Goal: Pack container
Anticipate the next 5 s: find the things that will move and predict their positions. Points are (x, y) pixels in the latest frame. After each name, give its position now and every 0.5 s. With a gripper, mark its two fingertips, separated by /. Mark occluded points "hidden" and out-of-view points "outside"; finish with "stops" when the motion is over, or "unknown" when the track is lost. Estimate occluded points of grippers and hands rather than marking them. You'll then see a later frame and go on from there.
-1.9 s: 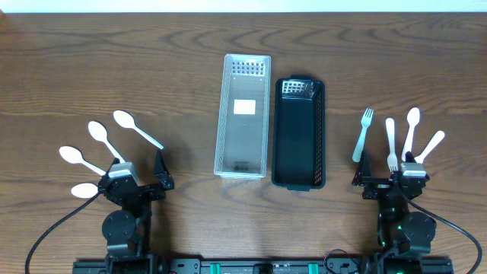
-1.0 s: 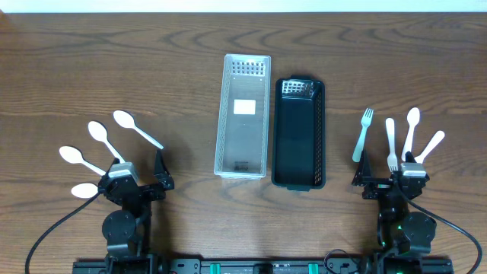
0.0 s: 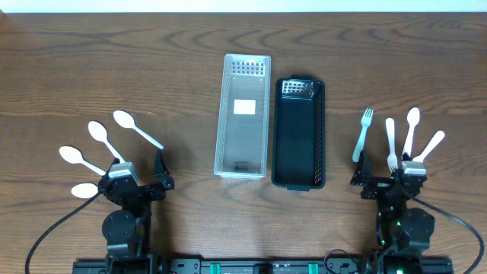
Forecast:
light teal plastic fork: (363, 135) (363, 135) (363, 135) (363, 135) (363, 135) (363, 135) (363, 135) (362, 133) (340, 131) (305, 130) (297, 133)
robot's left gripper: (118, 158)/(158, 152) (111, 152)/(150, 140) (116, 156)/(156, 143) stops
robot's right gripper: (363, 152)/(402, 154) (364, 129)/(403, 133) (362, 105)/(399, 114) (356, 120)/(389, 131) (350, 125)/(382, 136) (351, 127)/(376, 135) (357, 129)/(370, 133) (363, 129)/(365, 129) (357, 105)/(359, 105) (300, 106)/(302, 106) (283, 118)/(314, 119)

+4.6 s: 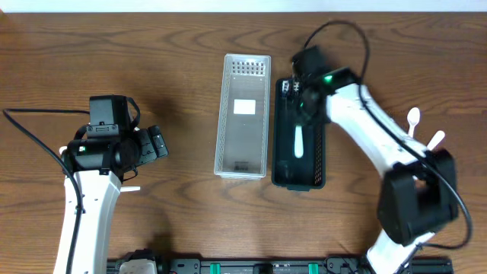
light teal plastic fork: (298, 129) (297, 133) (296, 138) (295, 142) stops
white plastic fork: (392, 145) (392, 145) (392, 145) (392, 145) (392, 145) (389, 145) (385, 144) (375, 127) (326, 115) (294, 124) (287, 134)
robot's right gripper: (297, 119)/(299, 119) (289, 107)/(322, 108) (385, 95)/(423, 108) (373, 133)/(407, 141) (367, 143)/(400, 150) (375, 144)/(392, 147) (381, 144)/(386, 145) (376, 143)/(379, 143) (317, 94)/(319, 94) (290, 122)/(307, 121) (388, 74)/(414, 84)

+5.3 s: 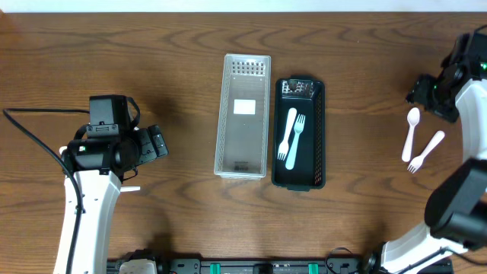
white plastic spoon: (411, 133) (411, 133) (411, 133) (411, 133) (406, 132) (403, 135) (347, 100) (298, 119) (300, 125) stops
robot's right gripper: (412, 98)/(437, 111) (398, 123)/(422, 134) (394, 128)/(418, 139) (395, 130)/(413, 138) (402, 132)/(408, 135) (400, 135)/(402, 136) (347, 90)/(349, 90) (297, 118)/(302, 118) (321, 84)/(340, 88) (449, 104)/(469, 128) (427, 147)/(446, 167)

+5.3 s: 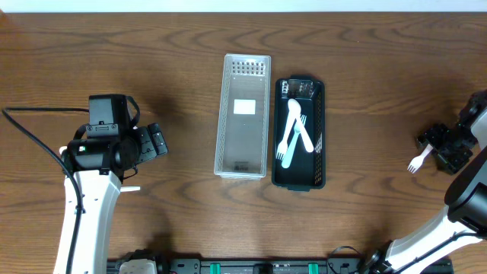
white plastic fork: (426, 151) (429, 154) (416, 135) (389, 97) (350, 100) (307, 117) (296, 122) stops
robot's left gripper: (119, 152)/(157, 139) (119, 152)/(157, 139) (119, 152)/(157, 139) (119, 152)/(157, 139) (119, 152)/(157, 139) (119, 152)/(157, 139) (108, 123)/(144, 102) (120, 138)/(149, 117) (126, 136)/(151, 113) (126, 139)/(151, 116) (126, 143)/(150, 121)
robot's right gripper: (421, 148)/(440, 168) (426, 153)/(434, 161) (428, 156)/(431, 159) (402, 106)/(405, 107) (311, 107)/(316, 107) (294, 121)/(311, 120) (348, 86)/(373, 91) (395, 91)/(420, 103) (394, 94)/(420, 105) stops

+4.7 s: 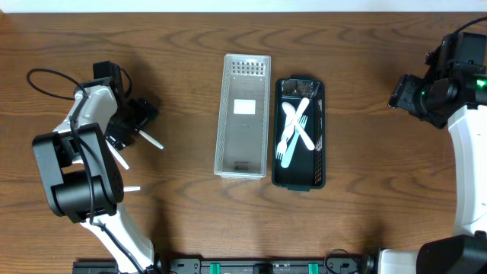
white plastic spoon: (137, 129) (137, 129) (138, 126) (139, 122) (141, 118) (215, 112) (247, 139) (250, 139) stops
robot's left gripper: (128, 142)/(152, 120) (127, 144)/(149, 123) (132, 139)/(144, 128) (137, 135)/(139, 133) (143, 116)/(143, 115) (217, 111)/(218, 111) (227, 127)/(243, 130) (113, 105)/(148, 91) (65, 148)/(89, 121) (94, 151)/(117, 129) (97, 150)/(120, 128)

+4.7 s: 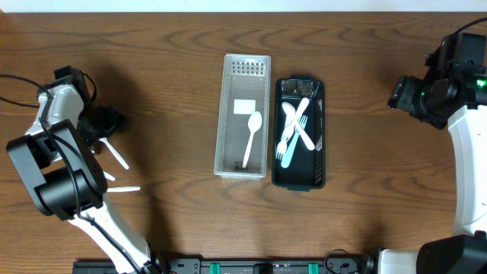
white plastic spoon: (107, 144) (107, 144) (107, 144) (111, 143) (131, 126) (212, 123) (243, 142) (248, 142) stops
robot's left gripper: (97, 151)/(120, 130) (97, 150)/(121, 128) (104, 148)/(119, 133) (112, 143)/(113, 142) (124, 131)/(125, 131) (213, 117)/(214, 117) (232, 133)/(241, 134) (151, 102)/(170, 97) (53, 152)/(72, 124) (73, 168)/(90, 143) (81, 171)/(99, 147)

